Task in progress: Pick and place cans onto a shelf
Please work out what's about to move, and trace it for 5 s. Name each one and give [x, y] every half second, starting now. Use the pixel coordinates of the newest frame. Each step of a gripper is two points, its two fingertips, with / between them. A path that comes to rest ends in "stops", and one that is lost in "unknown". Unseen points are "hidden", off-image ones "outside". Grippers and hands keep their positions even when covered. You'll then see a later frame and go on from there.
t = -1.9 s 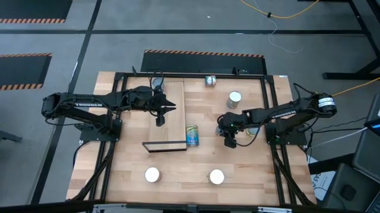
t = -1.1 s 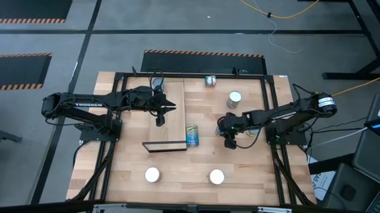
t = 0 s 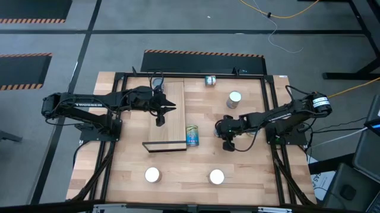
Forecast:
tin can with grey lid: [219, 131] [212, 128] [192, 117] [179, 125] [175, 128] stops
robot's left gripper: [176, 105]/[176, 108] [176, 105]/[176, 108] [174, 102]/[174, 105] [167, 97]/[167, 99] [166, 100]/[166, 103] [166, 100]/[166, 103] [166, 100]/[166, 103] [166, 101]/[166, 103] [171, 111]/[171, 113] [180, 123]/[180, 126] [178, 127]/[177, 131]
robot's right gripper: [219, 138]/[219, 136] [212, 133]/[211, 133] [193, 122]/[193, 122] [177, 131]/[177, 131] [178, 134]/[178, 134] [178, 135]/[177, 133] [178, 135]/[177, 133] [179, 134]/[178, 132] [199, 129]/[197, 127] [216, 127]/[215, 124] [220, 129]/[219, 126]

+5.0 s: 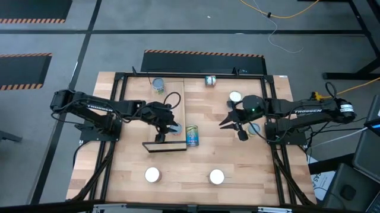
tin can with grey lid: [176, 129] [176, 129] [176, 129] [176, 129] [175, 128] [170, 128] [160, 128] stops
robot's left gripper: [178, 127]/[177, 131] [179, 127]/[178, 132] [177, 121]/[175, 125] [176, 129]/[173, 133] [174, 131]/[173, 133] [169, 132]/[169, 132] [160, 132]/[160, 132] [158, 135]/[158, 136] [159, 135]/[158, 136] [160, 124]/[160, 124] [160, 117]/[160, 117]

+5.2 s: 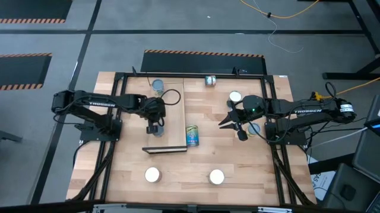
tin can with grey lid: [158, 130] [158, 135] [158, 137] [158, 139] stops
robot's left gripper: [160, 119]/[160, 119] [160, 126]/[160, 126] [160, 134]/[160, 134] [165, 128]/[165, 128] [179, 118]/[179, 119] [181, 115]/[181, 119] stops
robot's right gripper: [220, 128]/[219, 125] [220, 128]/[219, 125] [220, 128]/[219, 125] [220, 128]/[219, 125] [220, 128]/[219, 125] [220, 130]/[219, 124] [236, 136]/[236, 131] [247, 132]/[250, 127] [247, 132]/[251, 128] [249, 132]/[251, 130] [243, 128]/[243, 128]

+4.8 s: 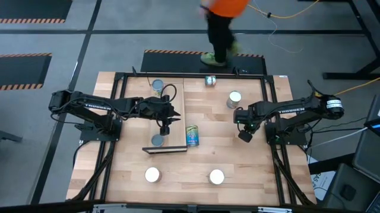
tin can with yellowish label: [252, 128] hidden hidden hidden hidden hidden [202, 112] [202, 112] [202, 112] [202, 112] hidden
robot's left gripper: [181, 116]/[181, 119] [179, 113]/[179, 117] [179, 113]/[179, 117] [179, 113]/[179, 117] [179, 113]/[179, 117] [178, 113]/[178, 117] [179, 113]/[179, 116] [188, 109]/[188, 113] [198, 104]/[199, 110] [210, 106]/[211, 112] [206, 111]/[207, 117]
robot's right gripper: [249, 130]/[249, 130] [229, 121]/[229, 121] [206, 117]/[206, 116] [205, 115]/[205, 115] [204, 116]/[204, 115] [204, 117]/[203, 114] [209, 114]/[208, 111] [224, 114]/[223, 110] [229, 115]/[229, 112] stops

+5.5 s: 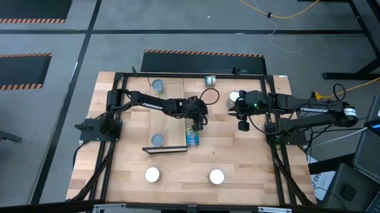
tin can with yellowish label: hidden hidden hidden [197, 114] [179, 111] [166, 118] [157, 125] stops
robot's left gripper: [204, 112]/[204, 117] [203, 114]/[204, 117] [204, 117]/[204, 117] [201, 118]/[201, 118] [180, 116]/[180, 116] [163, 121]/[163, 121] [158, 130]/[158, 130] [159, 130]/[158, 131] [159, 129]/[158, 131] [158, 128]/[158, 129] [158, 122]/[158, 124]

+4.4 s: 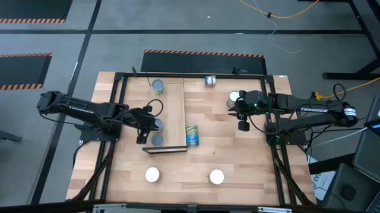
robot's right gripper: [228, 114]/[228, 111] [227, 114]/[228, 110] [218, 92]/[222, 85] [208, 75]/[213, 69] [202, 75]/[206, 70] [203, 77]/[207, 73] [204, 78]/[208, 74] [202, 79]/[207, 75] [204, 79]/[209, 75] [205, 80]/[210, 75] [209, 80]/[214, 76]

